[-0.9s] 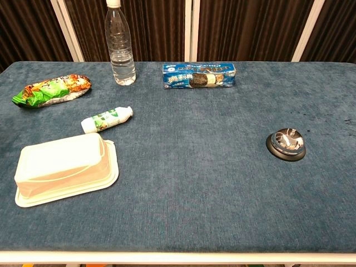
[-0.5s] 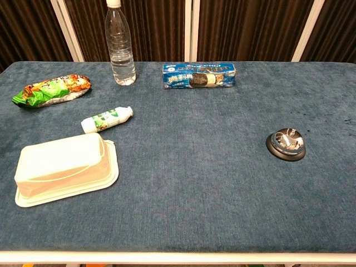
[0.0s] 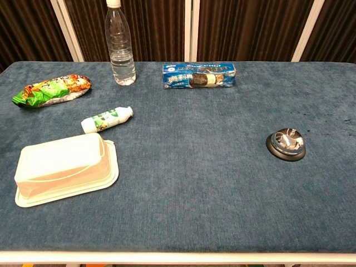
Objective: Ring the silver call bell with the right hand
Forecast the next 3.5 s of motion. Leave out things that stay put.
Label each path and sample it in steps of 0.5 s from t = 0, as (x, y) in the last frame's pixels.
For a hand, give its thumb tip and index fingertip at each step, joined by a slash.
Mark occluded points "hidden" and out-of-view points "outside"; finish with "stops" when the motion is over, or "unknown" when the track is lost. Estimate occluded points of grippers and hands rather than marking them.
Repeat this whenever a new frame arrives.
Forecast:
right robot hand: outside (349, 142)/(316, 123) (332, 142)/(300, 123) (325, 146)/(294, 127) (328, 137)/(296, 118) (326, 144)/(295, 125) outside outside

